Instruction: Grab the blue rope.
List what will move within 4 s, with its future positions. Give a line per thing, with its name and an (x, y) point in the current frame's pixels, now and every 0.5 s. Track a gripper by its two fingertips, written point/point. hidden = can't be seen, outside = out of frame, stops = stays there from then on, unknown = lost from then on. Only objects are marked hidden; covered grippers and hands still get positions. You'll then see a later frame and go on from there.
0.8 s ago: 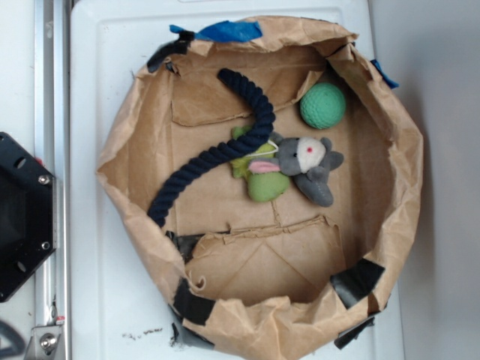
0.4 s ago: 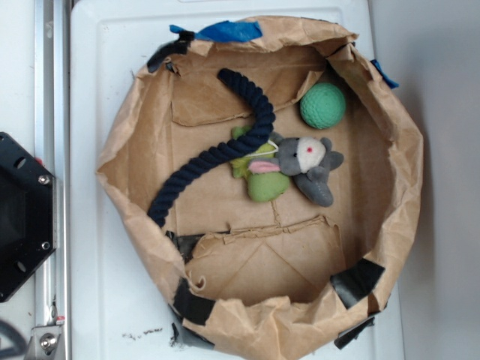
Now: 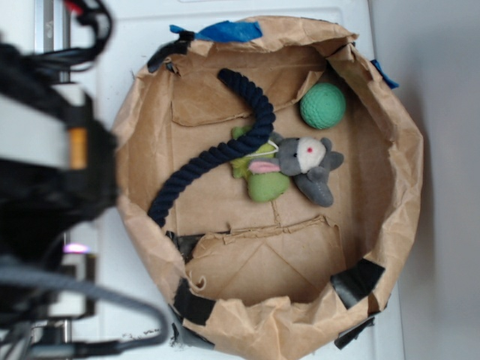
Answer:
dark blue rope: (218, 152) (218, 152) (218, 152) (218, 152) (218, 152) (219, 152) (221, 151) (208, 146) (220, 143)
robot's right gripper: (92, 153)/(88, 271) (174, 123)/(173, 220) (190, 115)/(193, 201) (215, 112)/(219, 191) (228, 131)/(225, 199) (218, 126)/(216, 189) (222, 129)/(231, 170) (209, 138)/(214, 167) (231, 127)/(235, 165)

